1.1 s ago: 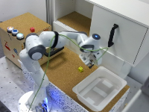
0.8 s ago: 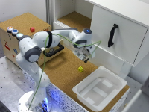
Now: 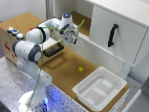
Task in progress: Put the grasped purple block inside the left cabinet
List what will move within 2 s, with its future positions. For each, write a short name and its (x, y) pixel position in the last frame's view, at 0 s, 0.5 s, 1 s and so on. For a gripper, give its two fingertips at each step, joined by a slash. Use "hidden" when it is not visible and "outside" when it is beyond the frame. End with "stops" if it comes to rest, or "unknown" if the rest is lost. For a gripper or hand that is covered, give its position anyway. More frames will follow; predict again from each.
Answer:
gripper: (71, 35)/(68, 34) (71, 28)/(68, 27) (77, 24)/(74, 23) (78, 24)/(74, 22) (70, 25)/(63, 23)

